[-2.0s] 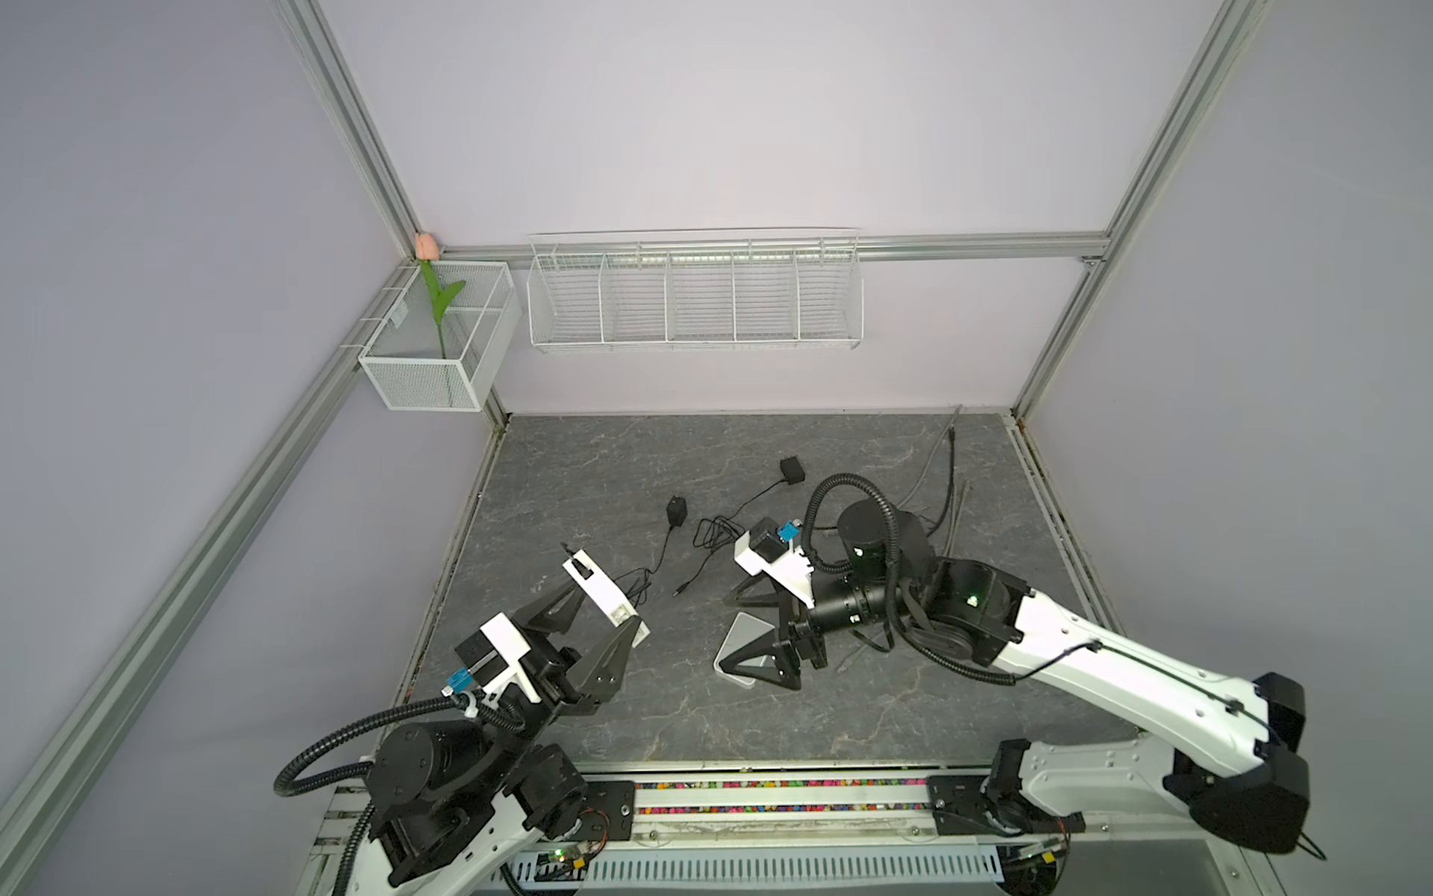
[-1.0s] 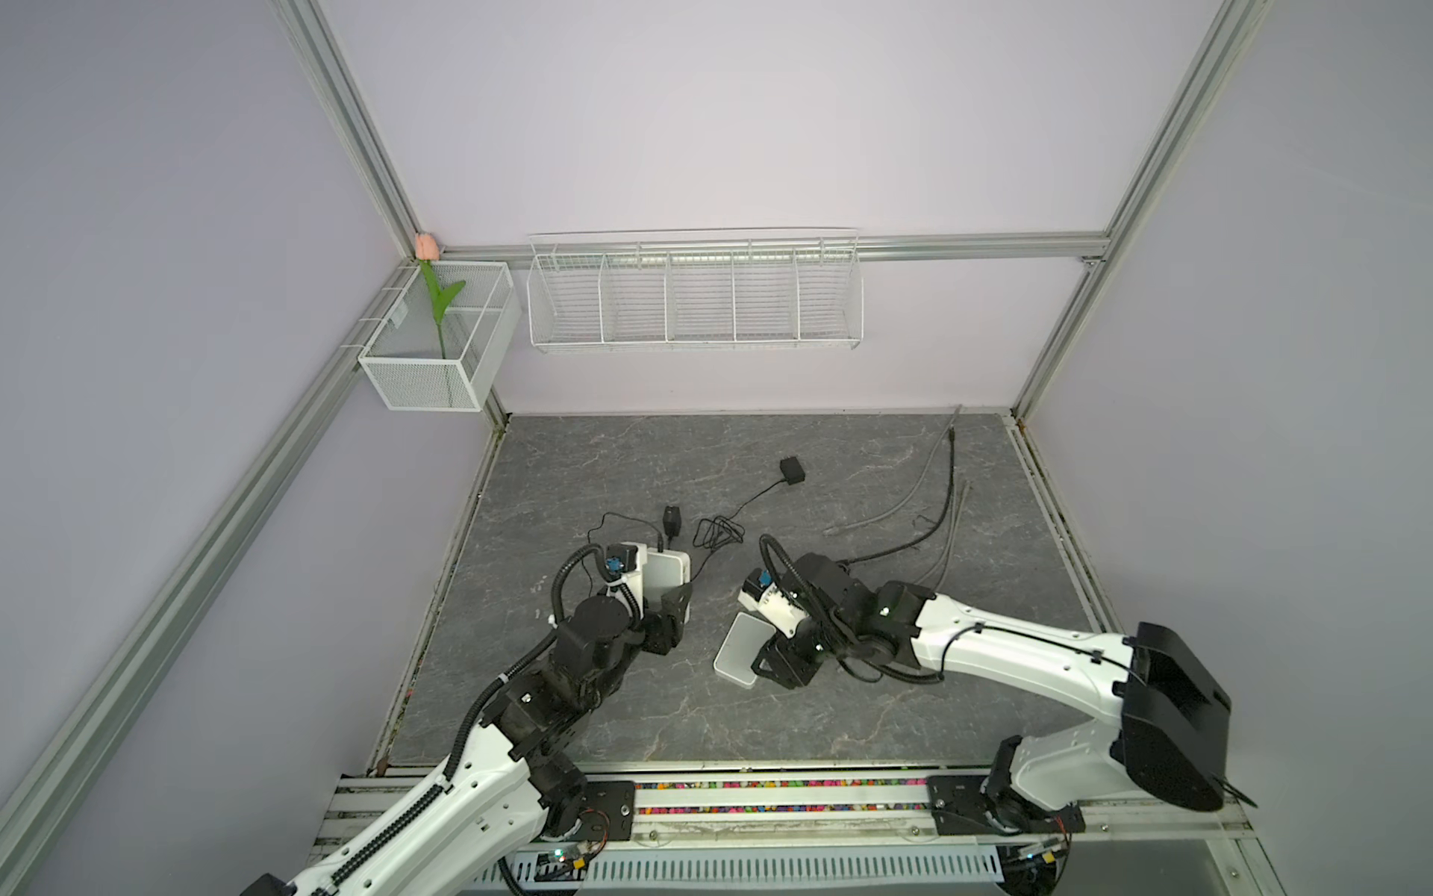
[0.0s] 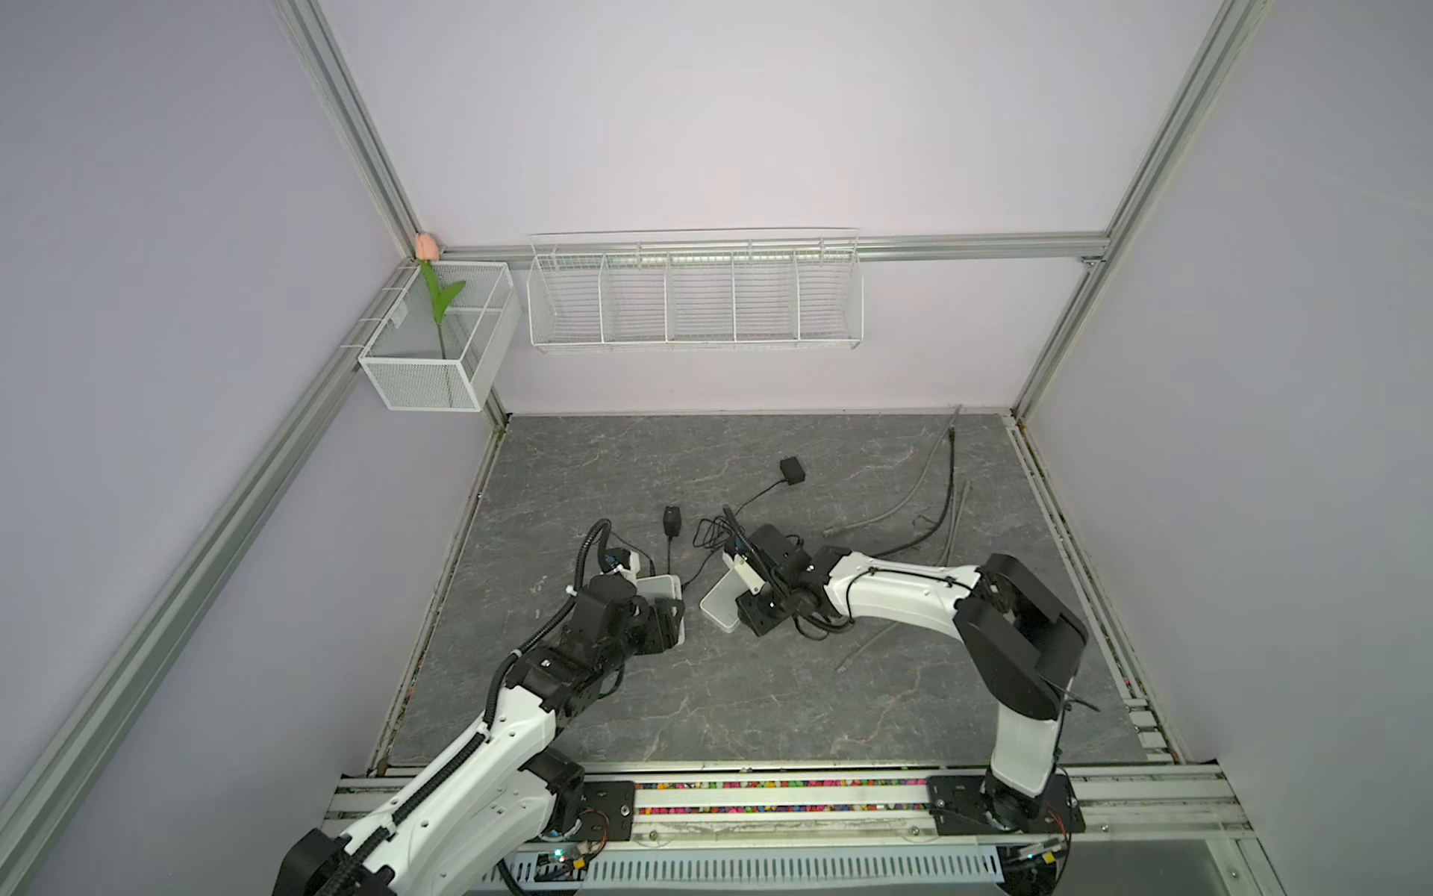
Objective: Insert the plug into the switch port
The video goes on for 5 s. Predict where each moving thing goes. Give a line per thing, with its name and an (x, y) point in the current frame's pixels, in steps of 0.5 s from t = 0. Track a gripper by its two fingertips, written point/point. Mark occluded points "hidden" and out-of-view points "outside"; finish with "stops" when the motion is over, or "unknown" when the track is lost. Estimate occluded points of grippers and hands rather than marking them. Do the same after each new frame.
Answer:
white network switch: (660, 609) (656, 610) (652, 611) (663, 617) (690, 628) (702, 635) stops
white network switch: (730, 598) hidden hidden hidden (753, 545) stops
left gripper: (643, 609)/(683, 614) (639, 611)/(679, 615) (636, 613)/(675, 616) (646, 619)/(686, 619) (671, 628)/(713, 626) (682, 635)/(731, 634) (687, 630)/(729, 626) (682, 629)/(703, 617) (667, 638)/(680, 622) stops
right gripper: (741, 620)/(759, 596) (724, 620)/(744, 596) (706, 620)/(728, 596) (728, 598)/(750, 574) (760, 590)/(786, 571) (790, 606)/(816, 591) (806, 637)/(824, 620) (818, 648)/(834, 635) (833, 634)/(847, 626) (833, 625)/(841, 620) (831, 612)/(837, 607)

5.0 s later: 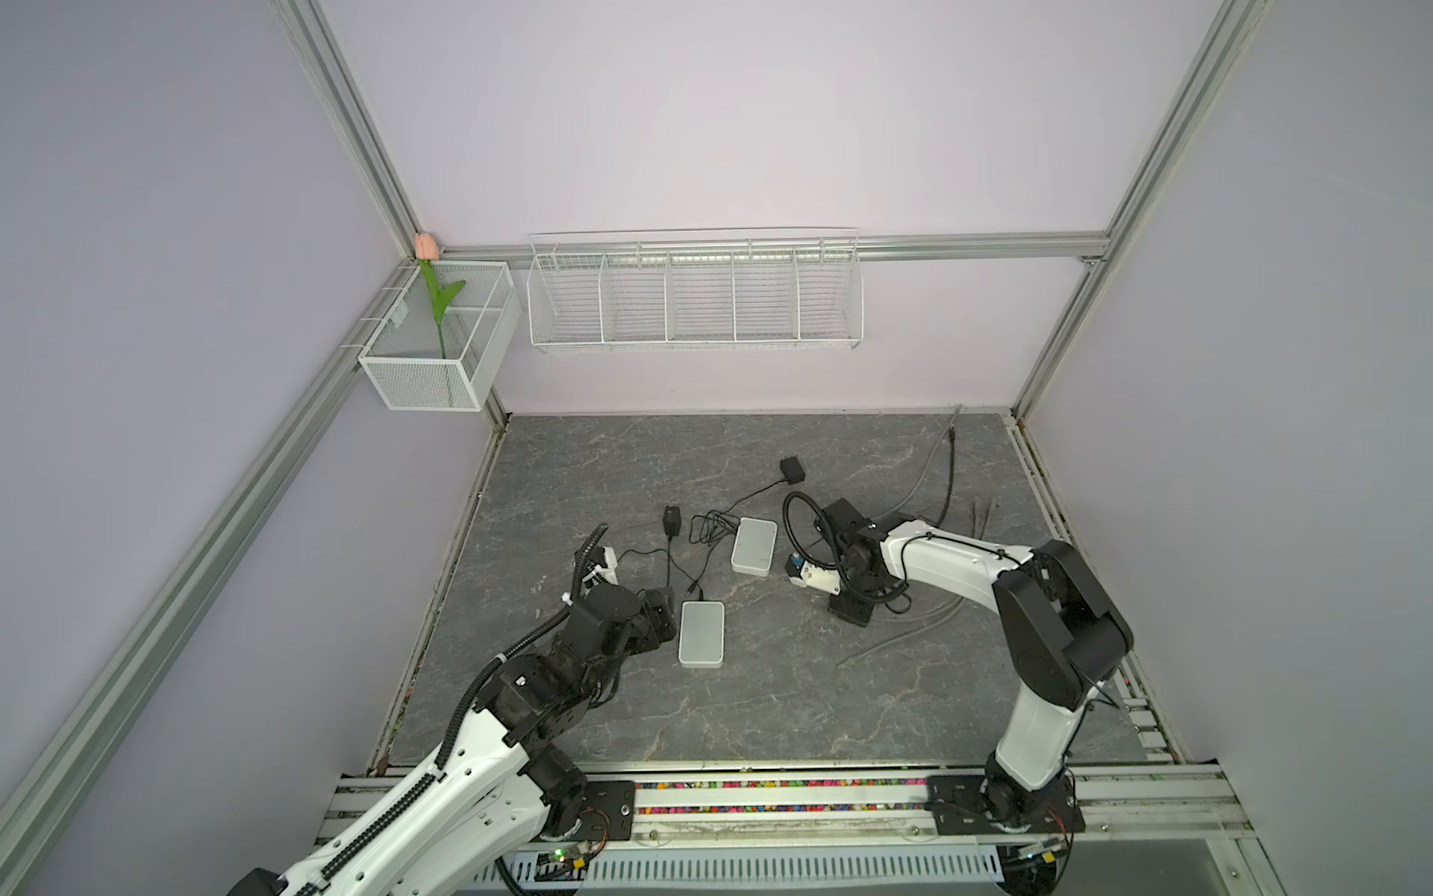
grey ethernet cable: (931, 600) (927, 605) (918, 605) (907, 605) (903, 607) stops
left gripper: (660, 638)/(674, 618) (683, 627)/(701, 591) (737, 614)/(759, 578) (750, 603)/(768, 573) (752, 595)/(764, 573) (754, 588)/(762, 575) (759, 583)/(764, 576) (767, 584)/(771, 577) stops
right gripper: (831, 612)/(837, 607) (828, 598)/(835, 594) (824, 616)/(831, 612) (813, 625)/(820, 620) (799, 631)/(806, 626) (793, 633)/(801, 627) (789, 608)/(805, 599) (791, 598)/(810, 586) (791, 603)/(808, 591) stops

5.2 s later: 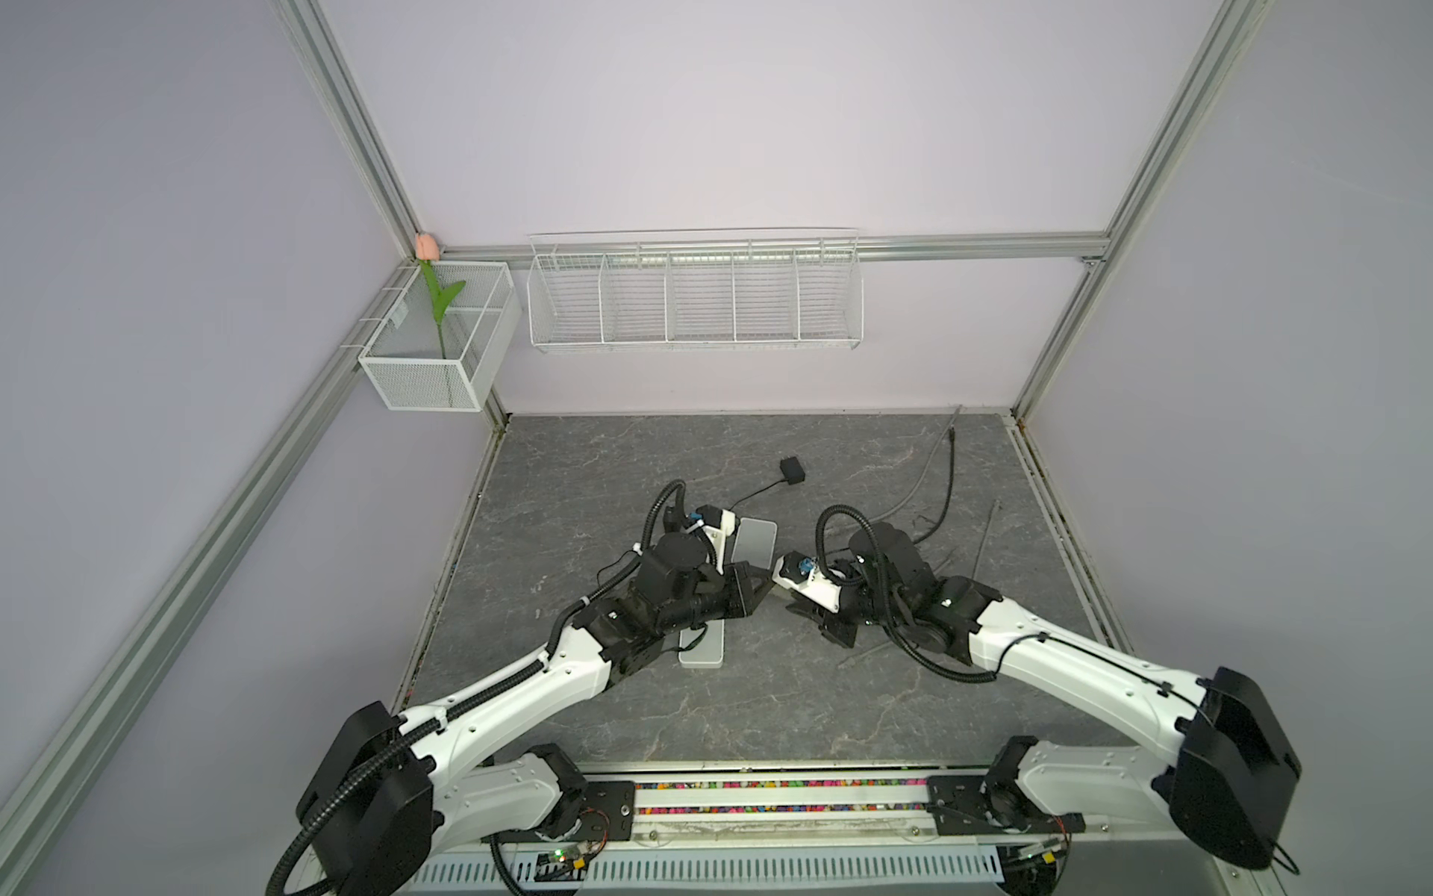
left gripper: (770, 585)/(775, 578) (762, 592)/(767, 580) (723, 616)/(728, 600) (683, 641)/(690, 620) (691, 639)/(699, 620) (694, 637)/(703, 620) (699, 634)/(707, 619) (704, 632)/(712, 618) (710, 629)/(716, 616) (718, 627)/(723, 616) (727, 624)/(731, 616)
right gripper: (786, 607)/(797, 598) (783, 610)/(790, 606) (771, 638)/(778, 633) (759, 665)/(766, 661) (747, 668)/(754, 663) (744, 666)/(750, 661) (746, 663)/(753, 658) (749, 660)/(756, 655) (752, 656)/(759, 652) (756, 655)/(763, 649) (758, 643)/(768, 635)

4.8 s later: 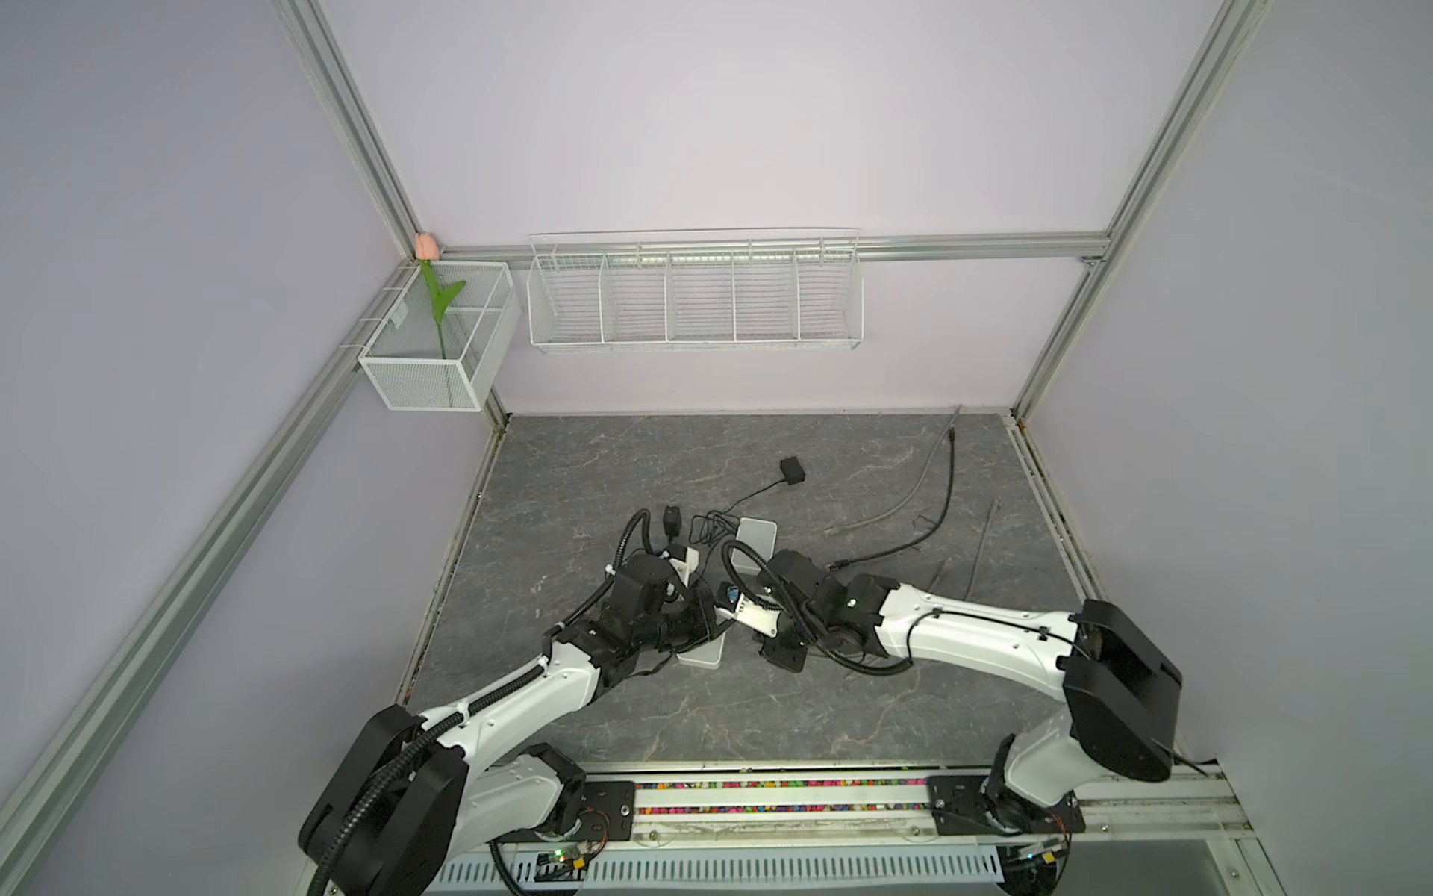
left gripper: (723, 625)/(728, 616) (732, 623)/(737, 616) (734, 620)/(739, 614) (731, 620)/(736, 614) (730, 620)/(734, 614) (713, 628)/(725, 610) (672, 646)/(682, 627) stops
right gripper: (759, 654)/(766, 647) (757, 627)/(773, 616) (757, 650)/(768, 634) (753, 643)/(763, 633) (755, 641)/(761, 634) (760, 639)/(767, 634) (767, 658)/(773, 654) (750, 668)/(757, 664) stops

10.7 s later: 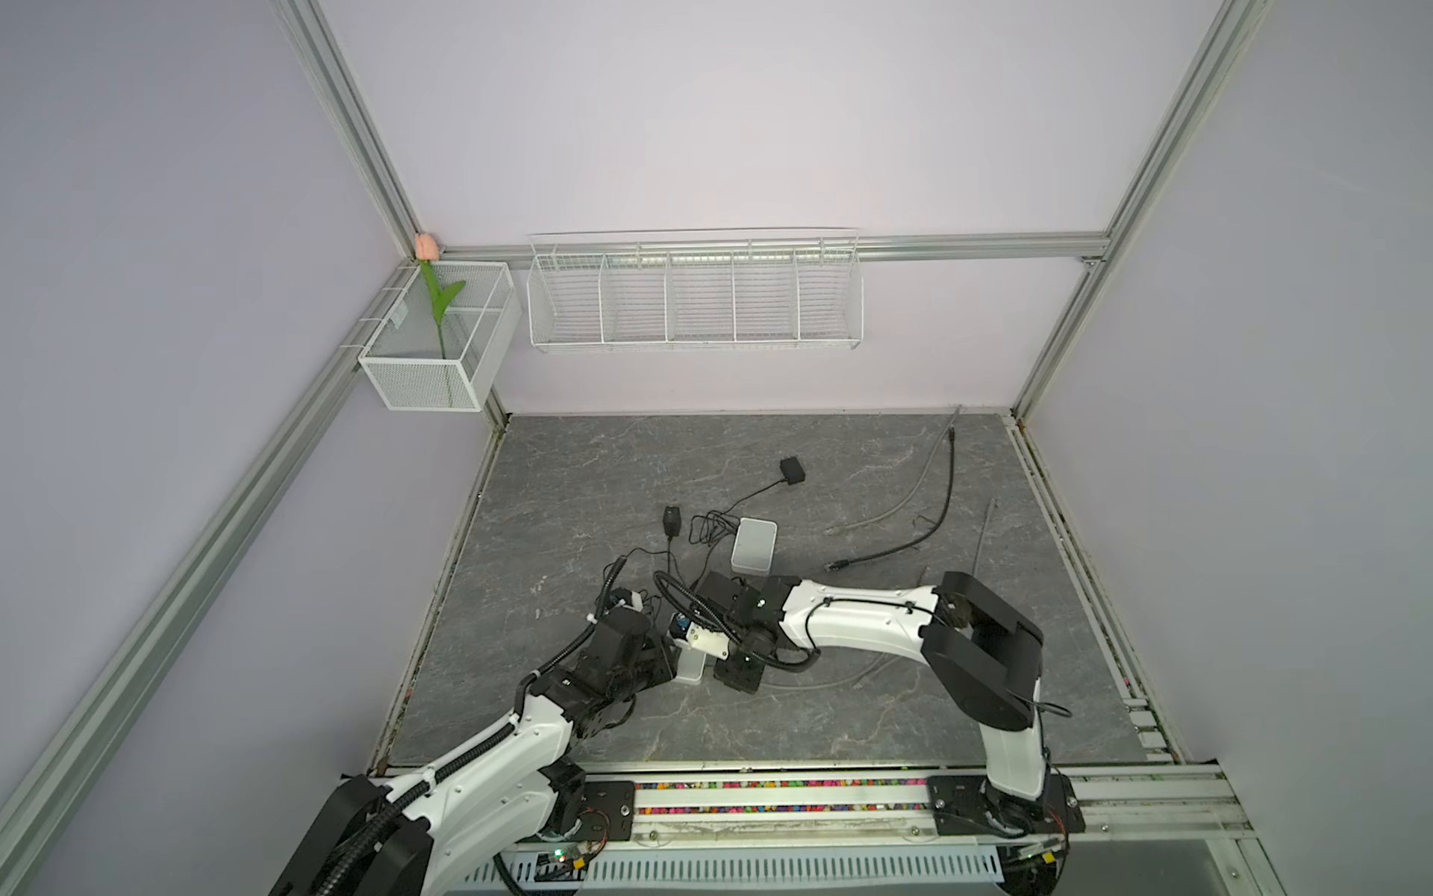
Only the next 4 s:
grey ethernet cable: (878, 647) (878, 649) (878, 650) (878, 650) (878, 650) (878, 650) (875, 647) (858, 632) (842, 619)
left gripper: (669, 672)/(678, 650) (689, 652)/(704, 622) (750, 662)/(767, 633) (836, 698)/(852, 674) (864, 712)/(881, 686) (871, 719)/(888, 694) (867, 715)/(878, 699) (834, 683)/(841, 676) (803, 662)/(810, 655)
right gripper: (714, 674)/(721, 670) (767, 622)/(785, 612) (840, 579)/(878, 566) (888, 582)/(942, 568) (892, 604)/(947, 587) (895, 612)/(948, 594) (906, 614)/(957, 594) (918, 603)/(972, 587) (888, 591)/(945, 579)

